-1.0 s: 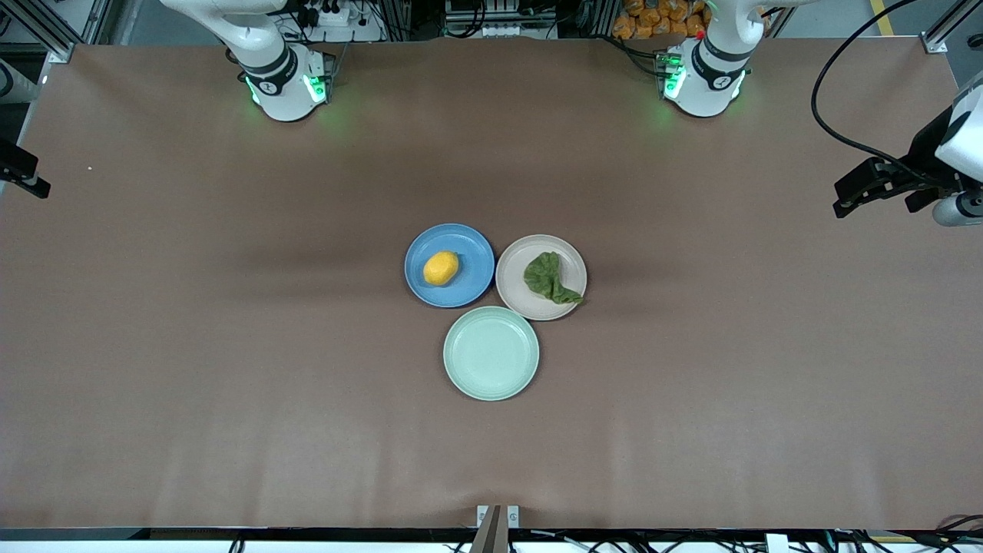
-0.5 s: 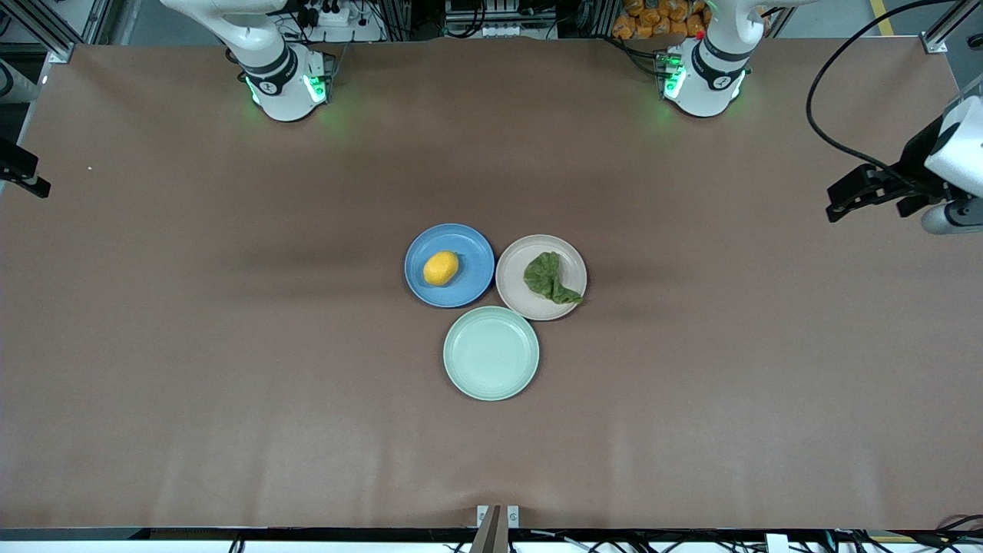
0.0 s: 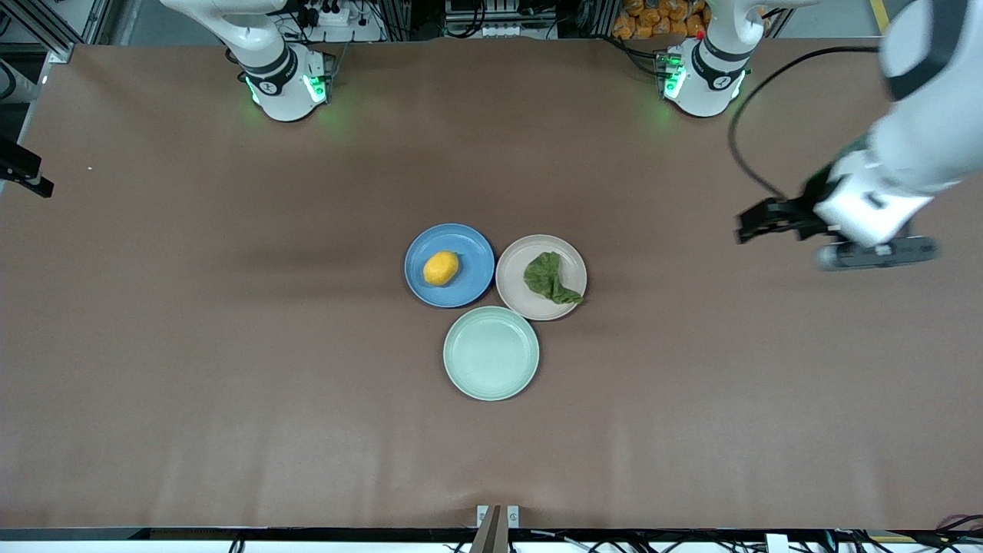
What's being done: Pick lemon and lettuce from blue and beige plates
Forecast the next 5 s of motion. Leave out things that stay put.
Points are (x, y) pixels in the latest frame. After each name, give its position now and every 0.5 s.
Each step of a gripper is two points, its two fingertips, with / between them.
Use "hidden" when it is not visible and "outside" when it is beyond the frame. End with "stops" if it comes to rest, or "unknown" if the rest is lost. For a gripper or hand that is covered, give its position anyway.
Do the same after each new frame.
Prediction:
yellow lemon: (441, 269) (441, 269) (441, 269) (441, 269) (441, 269) (441, 269) (441, 269) (441, 269) (441, 269) (431, 273) (384, 284)
green lettuce leaf: (550, 280) (550, 280) hidden hidden hidden hidden hidden hidden (596, 270) (677, 275) (733, 281)
robot's left gripper: (739, 239)/(794, 235) (627, 261)/(677, 252) (551, 276)/(594, 262) (533, 285)/(572, 270) (537, 284)/(572, 270) (546, 283)/(564, 275) (546, 288)/(559, 282) (552, 289)/(553, 288) (599, 281)/(600, 280) (688, 287)/(689, 286) (739, 292)/(740, 291)
robot's right gripper: outside/(50, 192) (36, 208)/(100, 201) (160, 234)/(218, 229) (253, 250)/(305, 253) (342, 241)/(389, 251) (393, 242)/(432, 260) (420, 259)/(455, 278) (419, 263)/(454, 281) (428, 262)/(451, 273) (430, 263)/(453, 275) (375, 279)/(400, 290)

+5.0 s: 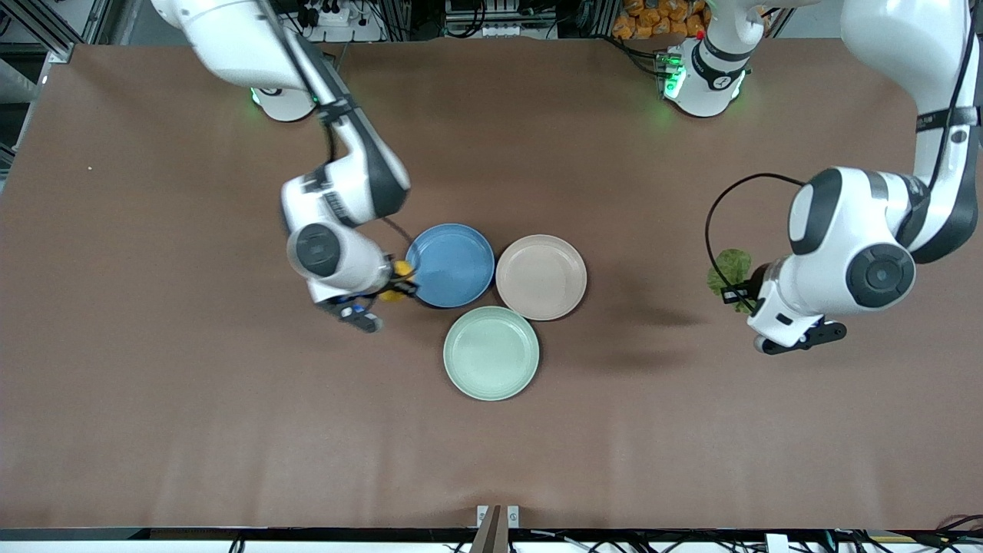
yellow lemon: (393, 281) (295, 309) (232, 322) (236, 328) stops
green lettuce leaf: (734, 280) (726, 296) (711, 309) stops
robot's left gripper: (738, 291)/(739, 291) (730, 306)/(734, 305) (727, 317)/(764, 307) (752, 283)/(805, 271) (783, 244)/(844, 233) (806, 219)/(869, 207) (811, 219)/(874, 206) (812, 215)/(878, 206) (820, 217)/(887, 210) (822, 217)/(889, 210) (809, 206)/(876, 205)
robot's right gripper: (384, 276)/(408, 288) (284, 307)/(311, 314) (220, 321)/(247, 323) (218, 327)/(247, 328) (191, 330)/(233, 329) (161, 304)/(208, 299) (128, 266)/(181, 259) (66, 246)/(126, 237) outside/(69, 207) outside/(66, 184) outside/(64, 183)

